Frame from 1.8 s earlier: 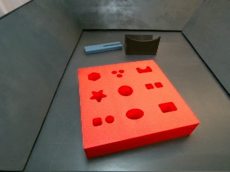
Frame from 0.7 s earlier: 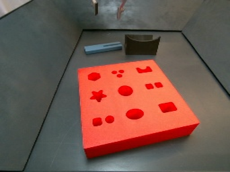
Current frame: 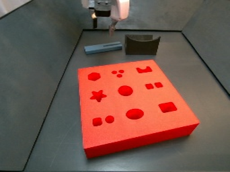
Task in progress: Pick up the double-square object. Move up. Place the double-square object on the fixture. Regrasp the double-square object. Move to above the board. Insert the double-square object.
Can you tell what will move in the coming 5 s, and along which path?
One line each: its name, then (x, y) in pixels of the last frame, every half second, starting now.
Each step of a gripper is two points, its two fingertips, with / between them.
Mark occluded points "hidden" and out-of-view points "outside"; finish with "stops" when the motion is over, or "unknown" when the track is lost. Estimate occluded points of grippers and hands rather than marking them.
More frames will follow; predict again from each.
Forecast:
blue double-square peg: (103, 48) (103, 48) (103, 48) (103, 48) (102, 47) (102, 47) (101, 46) (100, 37) (100, 27) (99, 12) (100, 8)
gripper: (111, 36)/(97, 30) (106, 44)/(96, 37) (104, 51)/(94, 44) (105, 53)/(95, 45) (105, 53)/(96, 46) (102, 51)/(98, 47) (102, 50)/(97, 46) (101, 43)/(97, 40) (101, 31)/(96, 28) (100, 17)/(95, 14) (99, 3)/(93, 1)

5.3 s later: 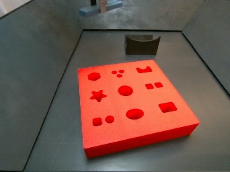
blue double-square peg: (101, 8) (112, 16) (123, 24) (134, 16) (144, 4) (145, 6) (145, 17) (144, 32) (144, 35) (143, 38) (143, 38)
gripper: (104, 13)/(97, 11) (117, 23)/(106, 22) (130, 29)/(118, 29) (145, 15)/(134, 16) (152, 5)/(141, 6) (153, 5)/(141, 5) (150, 20)/(140, 20) (149, 36)/(140, 36) (149, 37)/(140, 36) (158, 29)/(135, 28) (162, 10)/(137, 10)

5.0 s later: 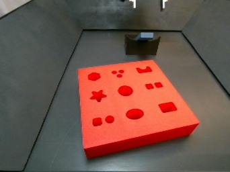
gripper: (162, 10)/(137, 10) outside outside outside outside outside outside outside (163, 2)/(137, 1) (159, 22)/(135, 22) (156, 37)/(134, 37)

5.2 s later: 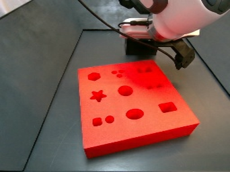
blue double-square peg: hidden (145, 11) hidden hidden hidden hidden (108, 1) (107, 2) (119, 5) (131, 15) (141, 28)
gripper: (151, 40)/(138, 40) (152, 24)/(141, 24) outside outside outside outside outside outside outside outside (162, 0)/(142, 2)

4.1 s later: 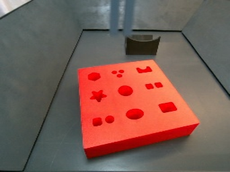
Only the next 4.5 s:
blue double-square peg: (123, 6) (133, 18) (143, 30) (154, 42) (156, 46) (161, 51) (166, 54) (165, 55) (165, 56) (165, 57)
gripper: outside outside (161, 8)/(141, 10) (166, 32)/(148, 34) (167, 37)/(149, 40) (172, 43)/(154, 45) (178, 45)/(162, 47) (179, 47)/(164, 48) (179, 48)/(163, 49) (175, 50)/(159, 52)

